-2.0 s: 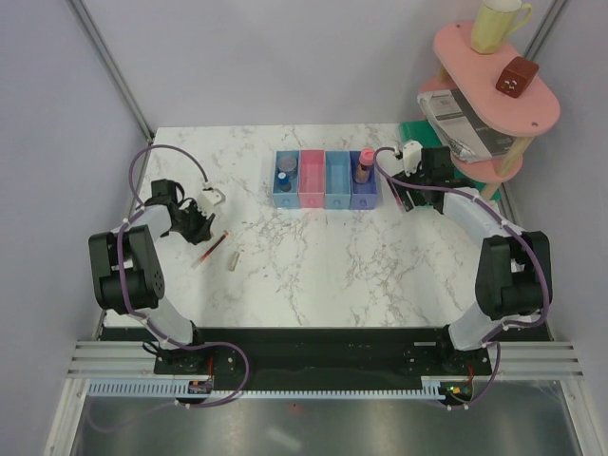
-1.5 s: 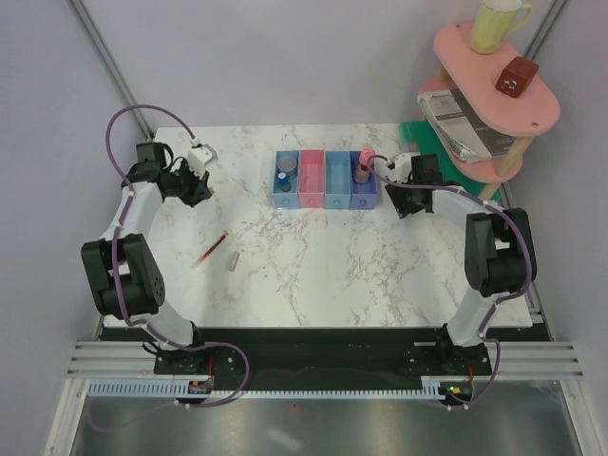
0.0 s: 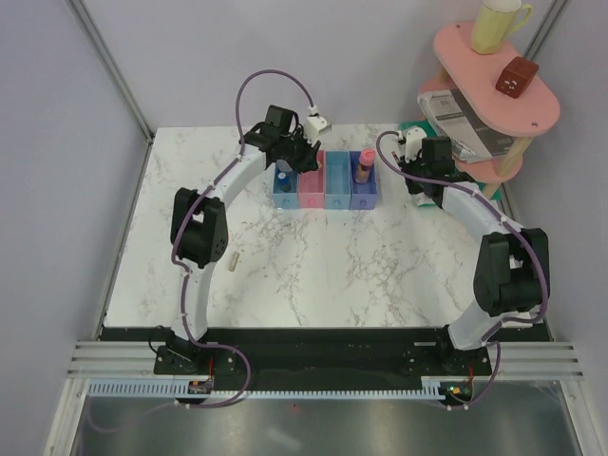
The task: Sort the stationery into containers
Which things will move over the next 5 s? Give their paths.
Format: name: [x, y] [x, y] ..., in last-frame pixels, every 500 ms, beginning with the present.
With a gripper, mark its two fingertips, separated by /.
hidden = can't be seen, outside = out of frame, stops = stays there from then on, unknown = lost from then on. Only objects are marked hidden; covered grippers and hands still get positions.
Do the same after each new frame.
black and pink pen: [402, 168] [397, 159] [386, 155] [362, 154] [335, 158] [336, 159] [336, 166] [335, 173] [334, 180] stops
robot's left gripper: [315, 166]/[317, 168] [313, 166]/[315, 168] [310, 160]/[319, 170] [298, 159]/[310, 173] [241, 194]/[255, 210] [214, 215]/[227, 230] [210, 225]/[222, 240] [213, 232]/[224, 246] [215, 240]/[226, 253] [221, 240]/[222, 242] [221, 240]/[221, 240]
robot's right gripper: [408, 182]/[410, 181] [410, 167]/[412, 167] [395, 171]/[397, 170] [373, 170]/[374, 169] [344, 172]/[346, 172] [342, 171]/[343, 170] [341, 176]/[342, 176] [340, 182]/[342, 181] [334, 181]/[345, 177] [334, 176]/[345, 171] [325, 183]/[335, 177]

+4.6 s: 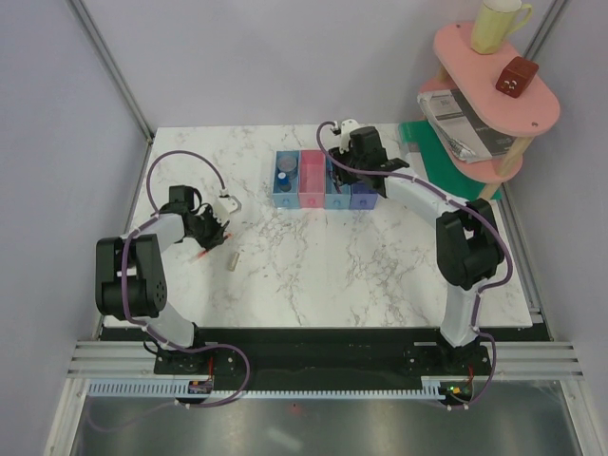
red pen: [211, 248] [212, 240] [236, 168] [287, 151] [308, 146] [315, 146] [313, 147] [325, 145] hidden hidden hidden
robot's left gripper: [221, 240]/[222, 241] [221, 233]/[221, 233] [247, 158]/[247, 158] [296, 136]/[296, 136] [319, 132]/[319, 132] [323, 133]/[323, 133] [310, 127]/[316, 134] [253, 150]/[271, 158] [239, 217]/[257, 227] [232, 230]/[250, 242] [231, 237]/[247, 248]
robot's right gripper: [333, 176]/[344, 172] [326, 183]/[337, 177] [322, 187]/[336, 176] [314, 178]/[323, 164] [303, 176]/[308, 162] [303, 166]/[303, 165] [301, 165]/[301, 165] [317, 160]/[317, 160] [332, 172]/[332, 172] [342, 179]/[342, 179] [343, 179]/[343, 179]

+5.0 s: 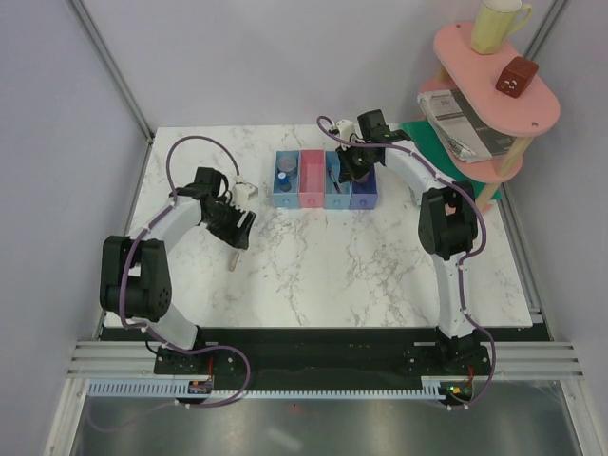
white eraser stick: [233, 260] [233, 260] [233, 260] [242, 216] [289, 173] [318, 169] hidden hidden [313, 168] stops
robot's left gripper: [231, 236]/[247, 247] [228, 257]/[239, 264] [233, 264]/[233, 264] [241, 216]/[241, 216] [290, 177]/[290, 177] [316, 174]/[316, 174] [307, 176]/[320, 185] [299, 159]/[320, 175] [240, 170]/[266, 196] [231, 203]/[257, 228] [232, 203]/[257, 228]
robot's right gripper: [343, 179]/[343, 179] [343, 179]/[343, 179] [340, 182]/[345, 179] [339, 181]/[348, 173] [333, 163]/[345, 151] [336, 172]/[353, 152] [338, 170]/[355, 150] [355, 171]/[376, 150] [386, 188]/[414, 166] [403, 191]/[436, 170] [406, 189]/[439, 169]

